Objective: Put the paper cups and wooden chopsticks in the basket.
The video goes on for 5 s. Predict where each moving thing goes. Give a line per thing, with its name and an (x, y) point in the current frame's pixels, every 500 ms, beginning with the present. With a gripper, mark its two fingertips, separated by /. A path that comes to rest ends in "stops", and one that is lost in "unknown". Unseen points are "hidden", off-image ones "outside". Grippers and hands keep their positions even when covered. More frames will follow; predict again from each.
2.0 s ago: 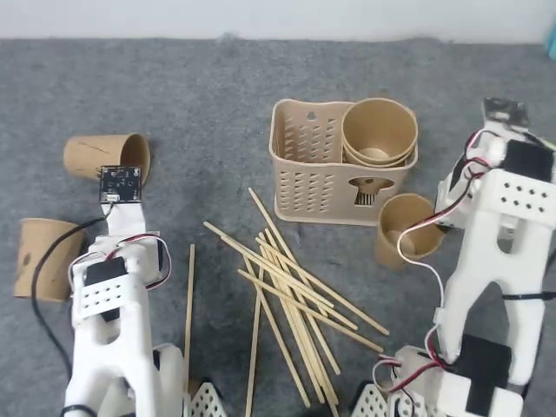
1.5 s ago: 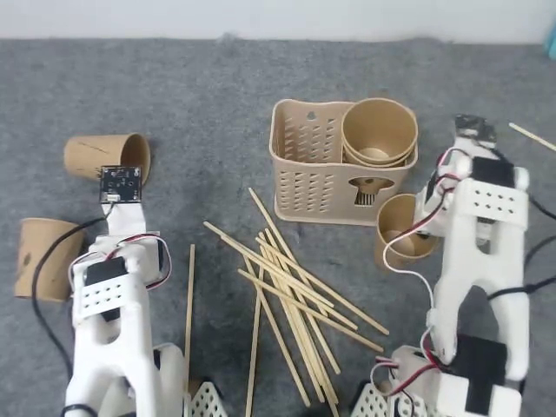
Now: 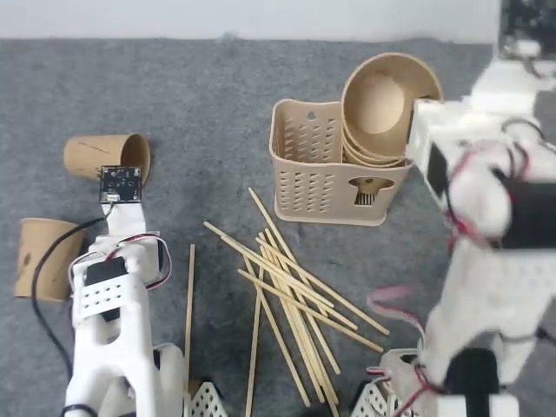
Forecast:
brown paper cup: (390, 105) (385, 115) (379, 125) stops
right gripper: (420, 101)/(430, 101) (454, 108)/(477, 112) (488, 116)/(525, 124) outside outside outside outside outside outside outside outside

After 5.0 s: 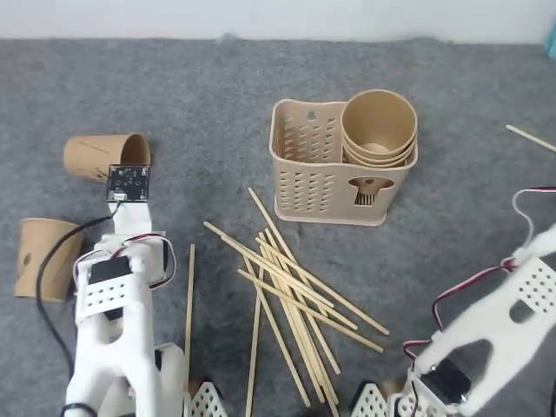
wooden chopstick: (289, 282) (289, 282) (289, 282) (289, 282) (289, 282) (289, 282) (289, 282) (288, 282) (283, 279) (276, 244) (266, 160)
wooden chopstick: (268, 265) (268, 265) (268, 265) (268, 265) (268, 265) (268, 265) (268, 265) (267, 264) (263, 261) (257, 223) (252, 131)
left gripper: (137, 258)/(156, 258) (155, 259)/(174, 261) (92, 261)/(109, 256) (29, 262)/(45, 251) outside outside outside outside outside outside outside
right gripper: outside outside outside (388, 230)/(406, 214) (343, 237)/(359, 219) (267, 248)/(281, 228) (236, 254)/(248, 235) (234, 255)/(244, 240) (232, 251)/(239, 241) (234, 213)/(241, 206) (241, 123)/(255, 118)

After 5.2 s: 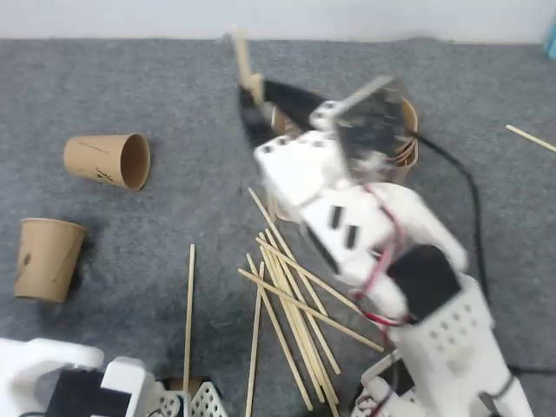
wooden chopstick: (262, 126) (473, 176) (468, 188) stops
wooden chopstick: (249, 94) (513, 106) hidden hidden hidden hidden hidden hidden hidden hidden hidden
left gripper: outside outside (80, 224)/(122, 208) (99, 220)/(140, 211) (108, 222)/(148, 214) (116, 224)/(157, 218) (125, 226)/(166, 221) (132, 226)/(173, 222) stops
right gripper: (244, 88)/(261, 83) (548, 94)/(554, 89) outside outside outside outside outside outside outside outside outside

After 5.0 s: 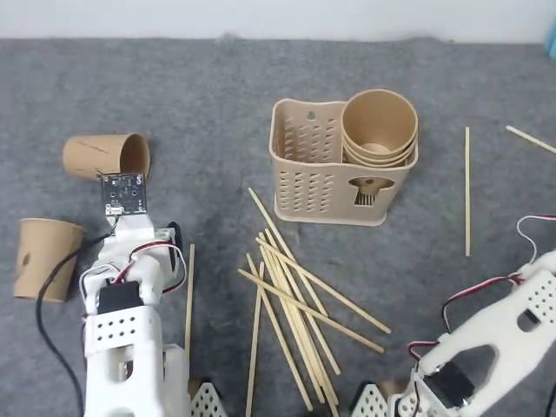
wooden chopstick: (535, 142) (533, 156) (530, 164) (531, 156) (532, 148) (534, 139) (534, 134) stops

